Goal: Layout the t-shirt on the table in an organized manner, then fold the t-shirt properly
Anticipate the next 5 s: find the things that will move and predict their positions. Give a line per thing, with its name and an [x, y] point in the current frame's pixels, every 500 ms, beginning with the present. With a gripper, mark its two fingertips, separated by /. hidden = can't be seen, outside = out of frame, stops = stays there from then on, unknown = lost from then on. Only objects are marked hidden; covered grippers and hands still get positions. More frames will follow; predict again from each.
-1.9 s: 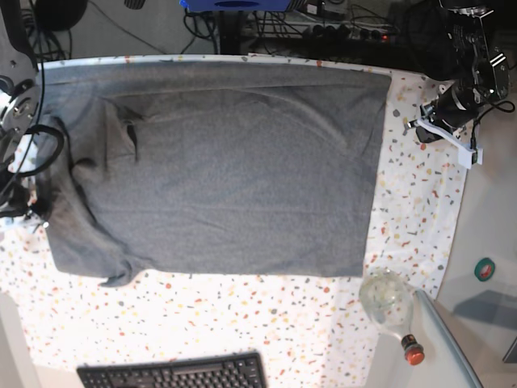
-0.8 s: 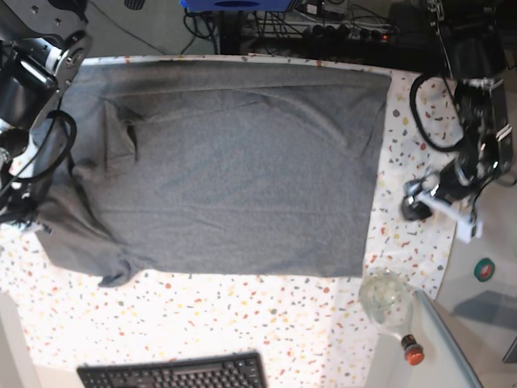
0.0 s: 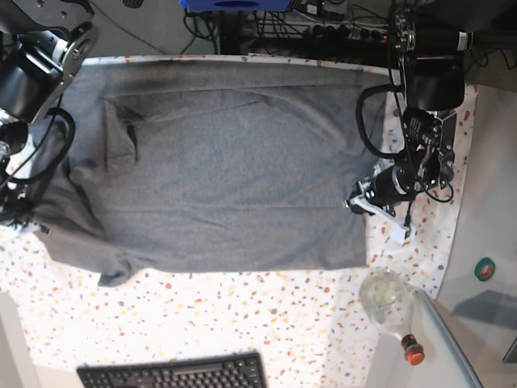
grey t-shirt: [208, 166] [209, 157] [207, 153] [206, 152] [206, 152] [206, 153] [208, 158] [207, 166] [206, 167] [203, 164] [200, 154]
robot's left gripper: [354, 208]/[353, 208] [363, 175]/[362, 175] [383, 147]/[357, 151] [415, 184]/[382, 204] [390, 202]/[356, 219] [375, 207]/[369, 210] [375, 250]/[374, 250] [358, 280]/[357, 280] [359, 275]/[358, 275] [368, 258]/[367, 258] [386, 228]/[385, 228]
robot's right gripper: [23, 231]/[22, 230] [24, 227]/[23, 226] [25, 223]/[24, 222] [41, 232]/[40, 232] [36, 231]/[35, 231] [36, 231]/[35, 230] [27, 229]/[26, 229] [24, 269]/[24, 269] [35, 260]/[34, 260] [23, 264]/[22, 264] [25, 244]/[24, 244]

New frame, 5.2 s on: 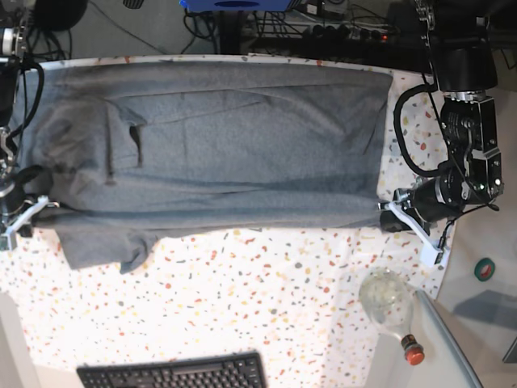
grey t-shirt: [200, 150] [197, 141] [193, 134] [190, 129] [189, 124] stops
robot's left gripper: [387, 225]/[385, 225] [384, 210]/[383, 210] [385, 184]/[383, 184] [383, 181]/[381, 181] [393, 154]/[391, 154] [393, 151]/[392, 150] [425, 158]/[402, 157] [357, 131]/[357, 131] [385, 157]/[384, 157] [451, 142]/[451, 142] [460, 135]/[460, 135]
robot's right gripper: [27, 241]/[26, 241] [20, 233]/[19, 233] [18, 206]/[17, 206] [12, 208]/[11, 207] [10, 174]/[9, 174] [21, 161]/[20, 161] [3, 186]/outside [15, 185]/[15, 185] outside [79, 238]/[51, 234] [87, 228]/[64, 224]

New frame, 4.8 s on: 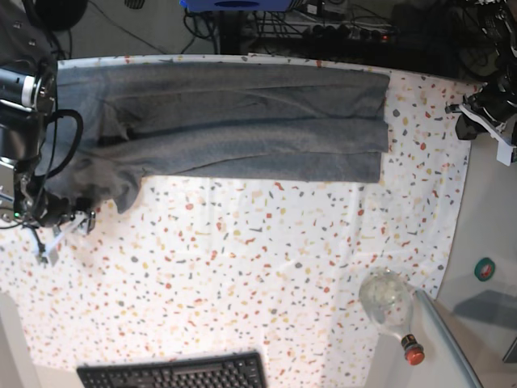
grey t-shirt: [190, 124] [190, 124] [191, 123] [192, 122] [192, 122] [192, 122] [192, 122] [187, 140] [184, 150] [183, 154] [183, 156]
robot's left gripper: [461, 135]/[460, 135] [460, 135]/[460, 135] [461, 134]/[461, 134] [465, 142]/[465, 142] [455, 142]/[454, 142] [392, 146]/[392, 146] [333, 142]/[333, 142] [313, 130]/[313, 130] [319, 174]/[318, 174] [409, 164]/[376, 167] [371, 166]/[336, 166]
robot's right gripper: [89, 230]/[64, 225] [69, 223]/[69, 223] [63, 202]/[62, 202] [73, 139]/[72, 139] [85, 125]/[72, 123] [76, 176]/[76, 176] [56, 166]/[55, 166] [22, 171]/[22, 171] [0, 197]/outside [14, 196]/[14, 196] [17, 183]/[17, 183]

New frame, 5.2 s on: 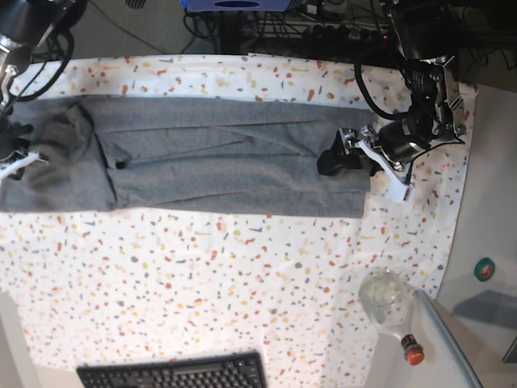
grey t-shirt: [183, 156] [183, 156] [213, 156] [179, 155] [174, 155] stops
robot's left gripper: [356, 166]/[322, 165] [339, 160]/[337, 160] [367, 162]/[365, 161] [278, 156]/[275, 155] [246, 169]/[244, 168] [232, 162]/[230, 161] [233, 168]/[231, 167] [236, 169]/[210, 156] [191, 142]/[166, 123] [277, 174]/[253, 162] [376, 161]/[376, 161]
robot's right gripper: [16, 181]/[16, 180] [16, 176]/[16, 176] [18, 172]/[17, 172] [17, 173]/[16, 173] [17, 173]/[16, 173] [16, 173]/[16, 173] [16, 173]/[16, 173] [17, 173]/[16, 173] [16, 173]/[16, 173] [17, 184]/[17, 183] [36, 193]/[20, 181]

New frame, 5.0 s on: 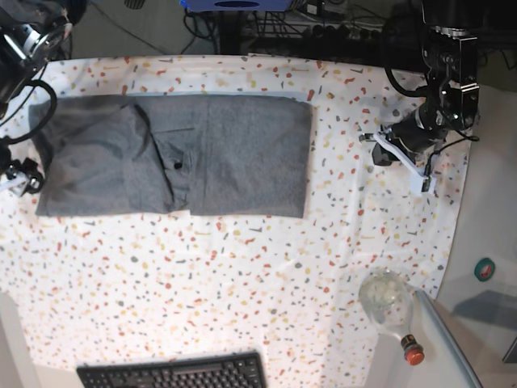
grey t-shirt: [172, 155] [172, 155] [171, 156] [170, 156] [168, 158] [159, 164] [174, 169] [191, 169] [202, 169] [208, 169] [208, 168]
robot's left gripper: [376, 161]/[376, 161] [338, 152]/[338, 152] [339, 148]/[339, 148] [307, 149]/[307, 149] [281, 154]/[281, 154] [274, 158]/[274, 158] [254, 163]/[254, 163] [259, 160]/[258, 160] [259, 160]/[259, 160] [260, 160]/[260, 159] [264, 161]/[264, 161]
robot's right gripper: [36, 193]/[20, 181] [48, 180]/[29, 165] [56, 174]/[38, 162] [66, 171]/[47, 160] [70, 166]/[63, 163] [60, 189]/[57, 189] [105, 204]/[102, 204] [152, 187]/[149, 187] [212, 188]/[209, 189] [222, 200]/[219, 201] [222, 190]/[218, 191]

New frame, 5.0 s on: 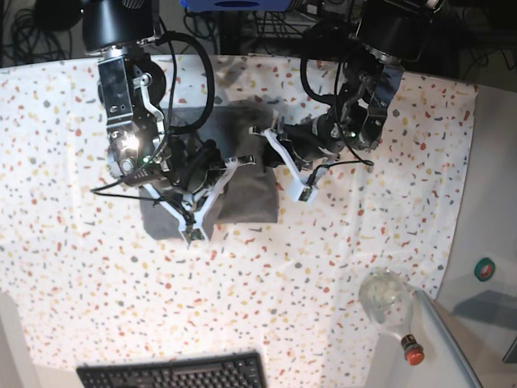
robot's left gripper: [264, 161]/[264, 161] [265, 162]/[264, 162] [283, 166]/[283, 166] [396, 150]/[396, 150] [422, 151]/[422, 151] [449, 132]/[449, 132] [448, 134]/[448, 134] [433, 139]/[432, 139] [326, 196]/[287, 197] [280, 211]/[263, 213] [254, 218]/[252, 218]
robot's right gripper: [222, 190]/[218, 191] [221, 185]/[217, 186] [221, 181]/[218, 182] [240, 177]/[212, 182] [319, 151]/[293, 168] [224, 159]/[223, 159] [275, 125]/[274, 125] [265, 163]/[265, 163] [203, 161]/[203, 161] [204, 152]/[204, 152] [199, 149]/[199, 149]

